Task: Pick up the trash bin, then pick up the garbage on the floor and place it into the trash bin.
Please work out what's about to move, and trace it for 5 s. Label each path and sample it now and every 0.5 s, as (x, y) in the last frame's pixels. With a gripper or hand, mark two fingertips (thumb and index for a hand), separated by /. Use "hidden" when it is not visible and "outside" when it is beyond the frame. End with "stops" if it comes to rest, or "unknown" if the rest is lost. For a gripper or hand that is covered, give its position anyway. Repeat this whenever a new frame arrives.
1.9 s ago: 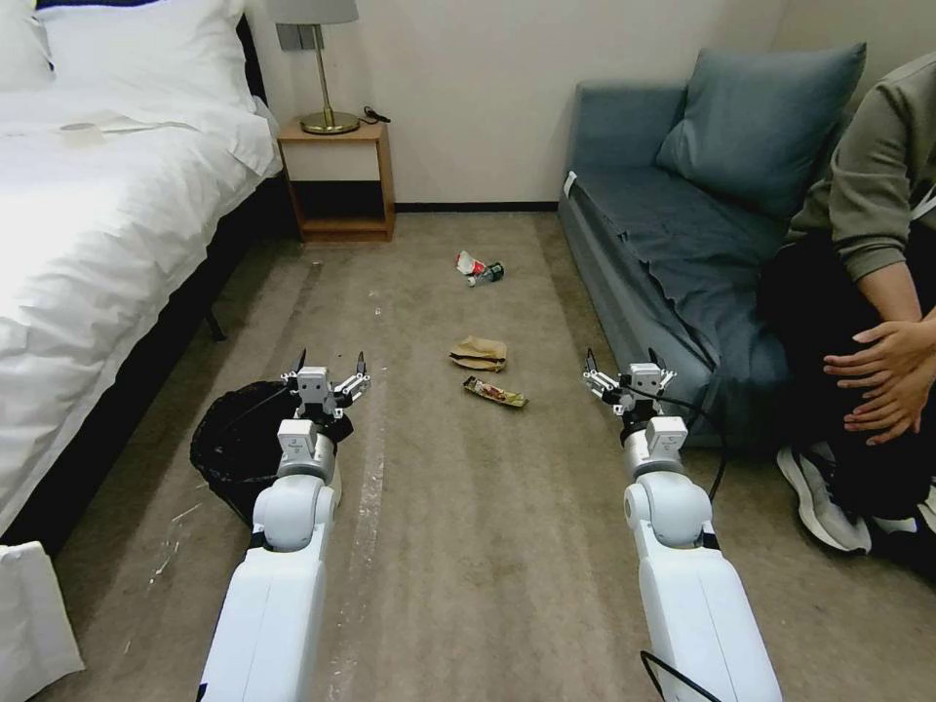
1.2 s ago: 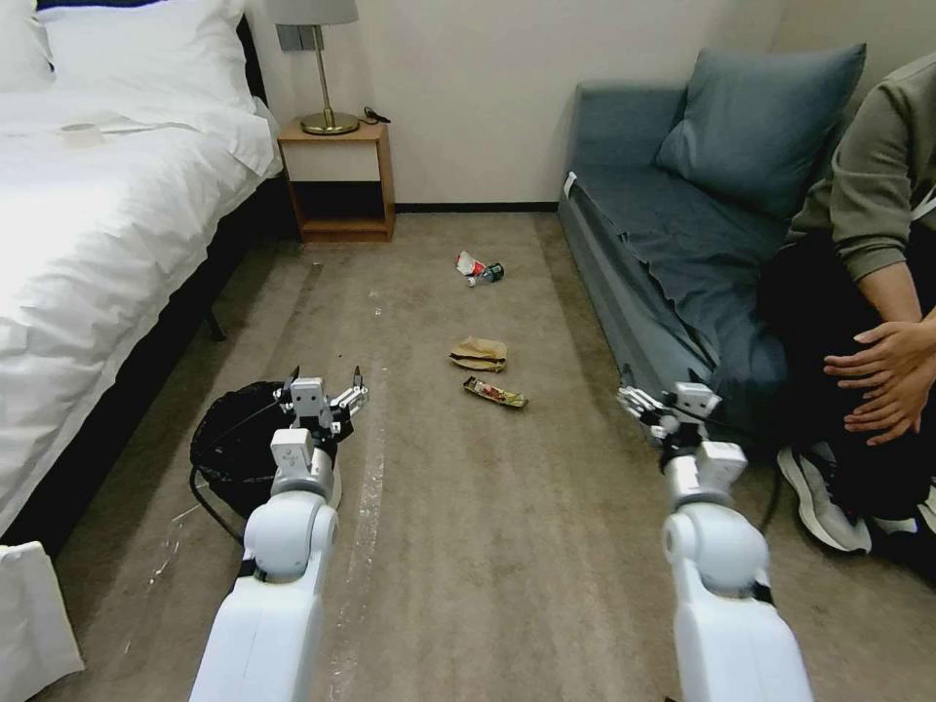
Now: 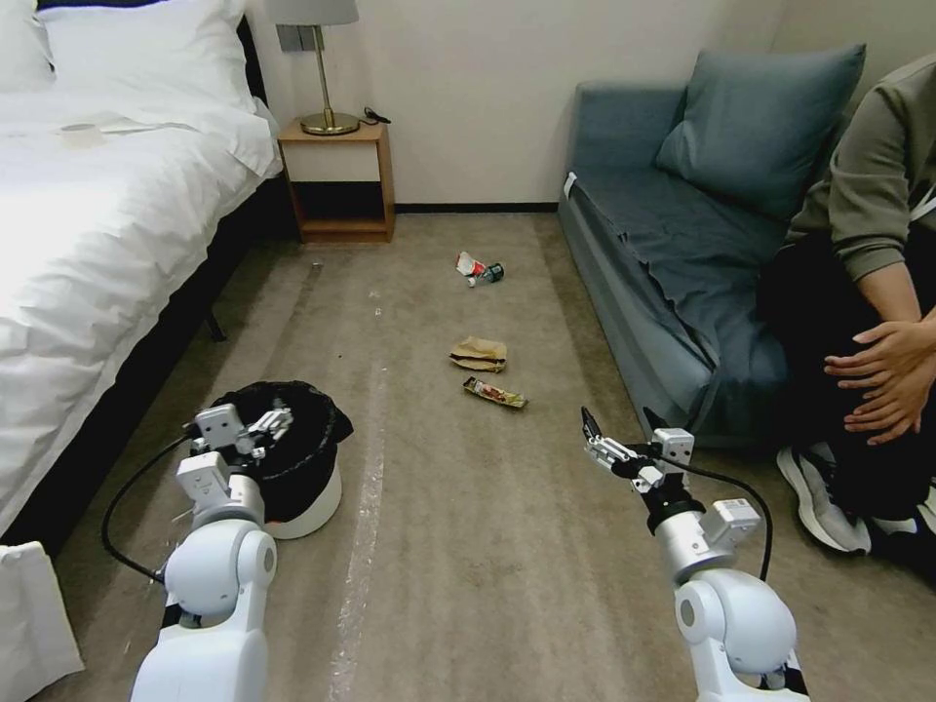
white trash bin with black liner: (272, 459) (272, 459) (272, 459) (272, 459) (273, 461) (275, 461) (291, 450) (285, 412) stops
human hand on the left: (917, 430)/(867, 443) (917, 430)/(868, 443) (917, 430)/(870, 443) (934, 424)/(905, 442) (934, 360)/(918, 385) (934, 358)/(916, 383) (932, 351)/(907, 379) (932, 351)/(907, 379) (932, 351)/(907, 379) (934, 357)/(913, 385) outside
human hand on the right: (854, 338)/(825, 360) (854, 338)/(826, 360) (856, 338)/(826, 360) (876, 335)/(844, 355) (908, 335)/(872, 352) (904, 333)/(867, 352) (897, 332)/(860, 351) (895, 332)/(858, 351) (895, 332)/(857, 351) (901, 339)/(864, 358) (920, 352)/(882, 373)
robot's left gripper: (209, 417)/(275, 398) (157, 478)/(214, 439) (167, 489)/(216, 448) (197, 486)/(232, 454) (210, 480)/(221, 470) (216, 479)/(218, 476) (220, 434)/(223, 432) (204, 400)/(207, 398) stops
robot's right gripper: (644, 410)/(584, 411) (646, 415)/(585, 416) (644, 417)/(583, 417) (644, 419)/(583, 420) (639, 419)/(578, 419) (640, 418)/(580, 418) (646, 415)/(584, 414) (660, 407)/(596, 406) (662, 410)/(598, 409) stops

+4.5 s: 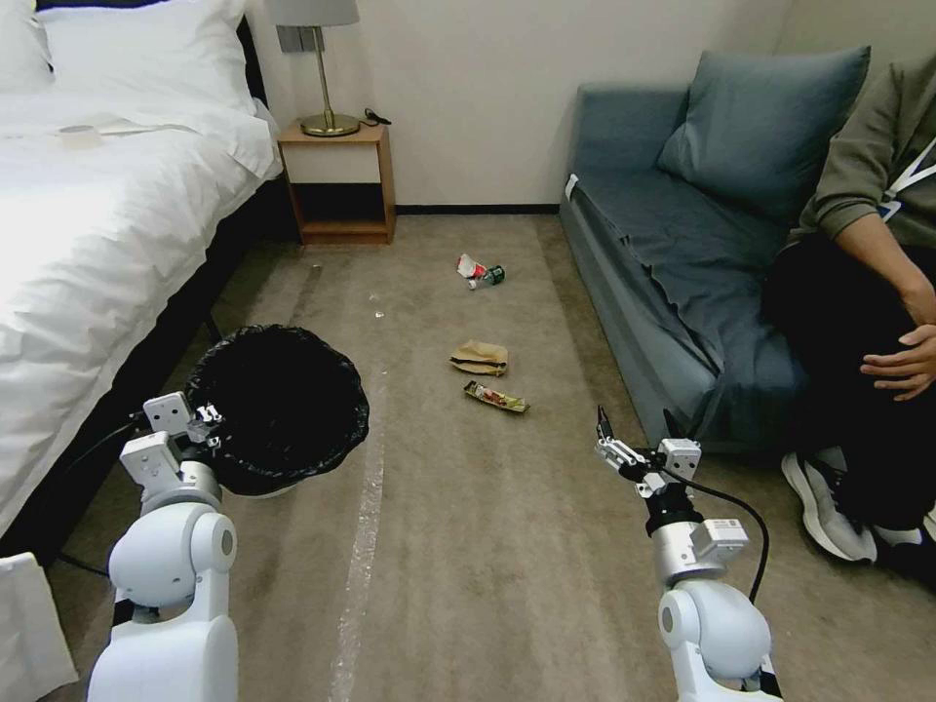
yellow snack wrapper: (496, 398) (499, 408) (499, 420) (500, 430) (502, 443) (502, 458) (503, 473) (505, 493) (507, 518) (510, 543) (513, 566)
brown paper bag: (480, 358) (483, 366) (483, 376) (484, 386) (484, 396) (484, 409) (483, 421) (484, 437) (485, 458) (486, 478) (487, 496)
human hand on the right: (901, 339)/(864, 358) (920, 352)/(882, 373) (930, 370)/(899, 390) (934, 391)/(917, 407) outside outside outside outside outside outside outside
robot's right gripper: (664, 413)/(600, 411) (664, 414)/(600, 412) (666, 416)/(602, 414) (664, 415)/(600, 415) (654, 417)/(591, 417) (651, 420)/(589, 420) (651, 422)/(589, 422) (652, 423)/(590, 423) (651, 423)/(589, 423) (649, 418)/(588, 419) (622, 421)/(564, 424)

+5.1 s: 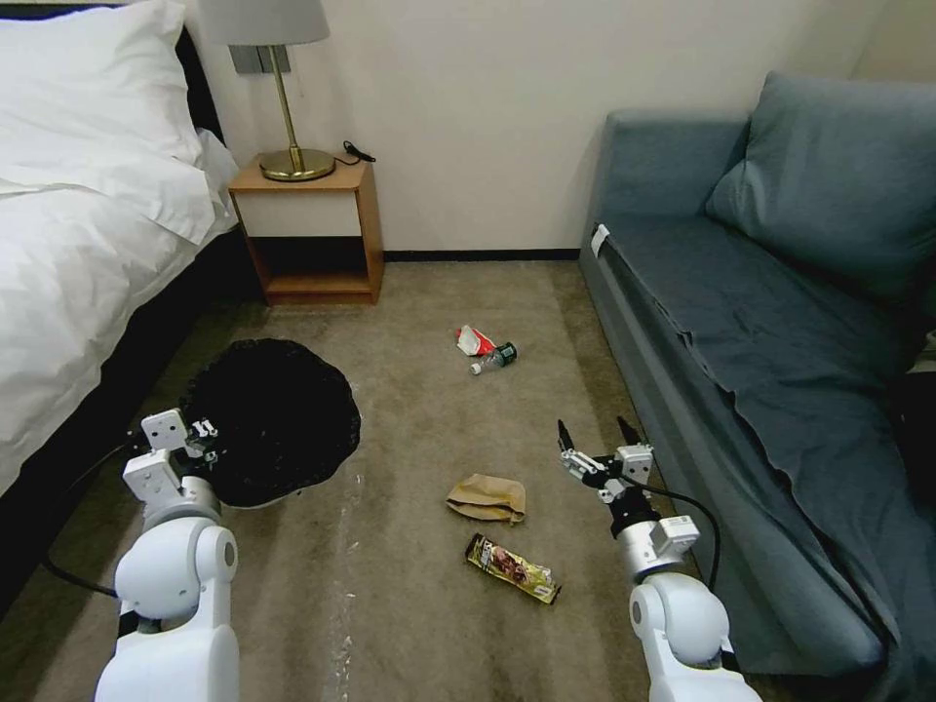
white trash bin with black liner: (271, 423) (273, 423) (277, 422) (291, 420) (299, 421) (299, 422) (298, 423) (297, 424) (306, 423) (325, 423) (329, 423)
yellow snack wrapper: (513, 569) (513, 569) (513, 569) (513, 569) (513, 568) (512, 566) (514, 549) (516, 527) (496, 406) (401, 353) (336, 369)
robot's left gripper: (191, 414)/(194, 412) (198, 418)/(202, 417) (198, 415)/(201, 413) (211, 411)/(214, 410) (226, 407)/(230, 407) (223, 407)/(226, 406) (223, 407)/(226, 406) (223, 409)/(227, 408) (233, 408)/(236, 407) (255, 407)/(259, 406) (259, 407)/(262, 406)
robot's right gripper: (618, 420)/(561, 425) (553, 438)/(508, 467) (548, 512)/(526, 559) (545, 560)/(534, 612) (536, 560)/(525, 610) (541, 568)/(532, 600) (535, 576)/(533, 581) (534, 561)/(534, 561) (503, 429)/(503, 429) (408, 379)/(408, 379) (352, 400)/(352, 401)

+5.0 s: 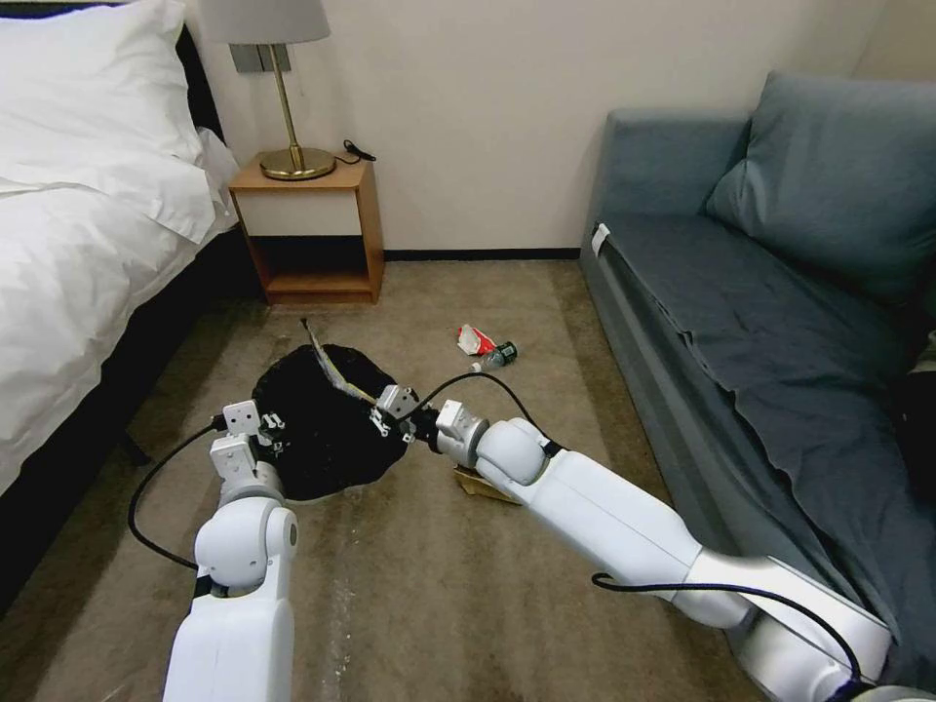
white trash bin with black liner: (329, 423) (332, 421) (331, 421) (329, 421) (323, 420) (312, 426) (304, 431) stops
yellow snack wrapper: (332, 370) (332, 379) (319, 429) (317, 440) (314, 439) (303, 443) (298, 449) stops
brown paper bag: (491, 484) (491, 484) (491, 484) (491, 484) (491, 484) (491, 484) (491, 484) (490, 485) (488, 489) (487, 471) (480, 437)
robot's left gripper: (260, 407)/(263, 406) (263, 406)/(267, 406) (261, 406)/(264, 405) (260, 407)/(263, 406) (252, 404)/(256, 403) (239, 410)/(242, 409) (227, 419)/(231, 418) stops
robot's right gripper: (352, 403)/(352, 403) (354, 412)/(350, 418) (357, 405)/(338, 437) (403, 323)/(367, 365) (487, 361)/(447, 383) (494, 409)/(465, 443) (502, 438)/(484, 478) (516, 451)/(493, 485) (522, 466)/(498, 496) (516, 472)/(506, 485) (508, 476)/(508, 476)

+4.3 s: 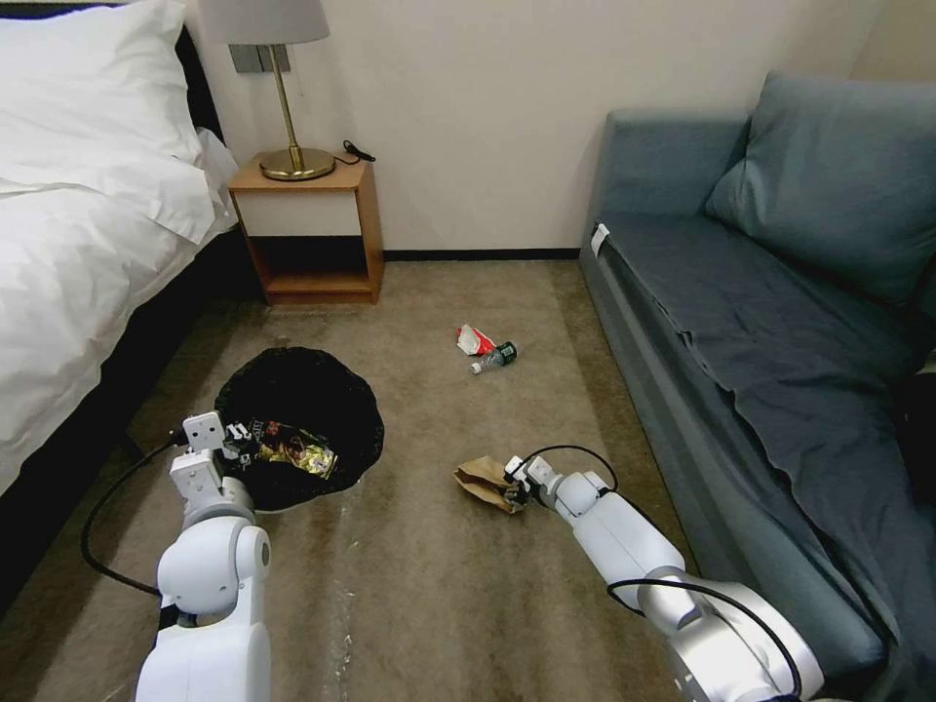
white trash bin with black liner: (298, 430) (302, 430) (306, 430) (310, 430) (313, 429) (323, 429) (323, 427) (328, 427) (328, 426) (329, 418) (335, 411)
yellow snack wrapper: (291, 448) (295, 448) (299, 448) (303, 448) (306, 448) (313, 446) (312, 445) (314, 446) hidden hidden hidden
brown paper bag: (490, 484) (483, 450) (475, 417) (468, 383) (378, 324) (310, 342) (323, 391) (317, 411) (316, 444) (320, 449) (328, 443)
robot's left gripper: (223, 416)/(227, 415) (228, 415)/(231, 414) (231, 416)/(234, 415) (239, 416)/(243, 415) (235, 415)/(239, 414) (253, 413)/(256, 412) (252, 412)/(255, 411) (257, 412)/(260, 412) (257, 412)/(260, 411) (260, 404)/(263, 403) (269, 396)/(271, 396)
robot's right gripper: (518, 470)/(502, 490) (511, 476)/(509, 479) (505, 467)/(505, 468) (468, 371)/(467, 371) (397, 309)/(397, 309) (327, 346)/(327, 346) (340, 390)/(340, 390) (349, 390)/(329, 412) (372, 364)/(332, 403) (481, 304)/(428, 319) (610, 368)/(554, 366)

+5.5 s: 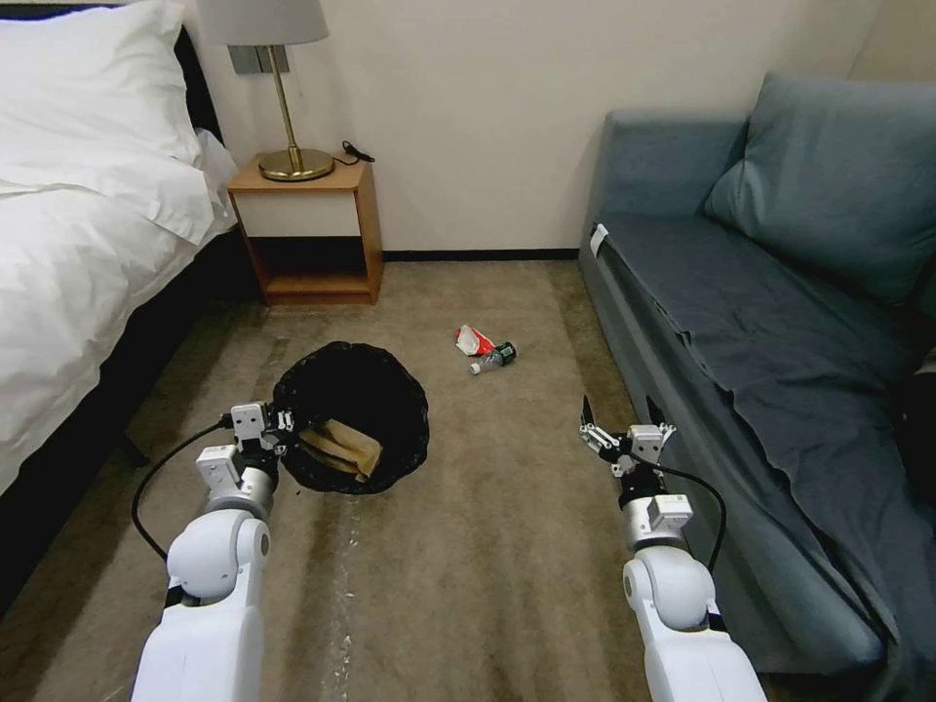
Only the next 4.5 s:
white trash bin with black liner: (350, 418) (340, 418) (330, 418) (324, 419) (321, 419) (318, 420) (313, 420) stops
brown paper bag: (341, 449) (331, 450) (321, 450) (316, 451) (314, 452) (310, 452) (306, 452) stops
robot's left gripper: (283, 399)/(286, 399) (267, 402)/(270, 402) (257, 404)/(259, 403) (258, 403)/(260, 402) (254, 403)/(257, 403) (249, 406)/(252, 405) (242, 407)/(245, 406) stops
robot's right gripper: (646, 400)/(585, 401) (643, 406)/(583, 408) (632, 410)/(573, 414) (634, 414)/(576, 418) (632, 416)/(574, 420) (629, 419)/(572, 424) stops

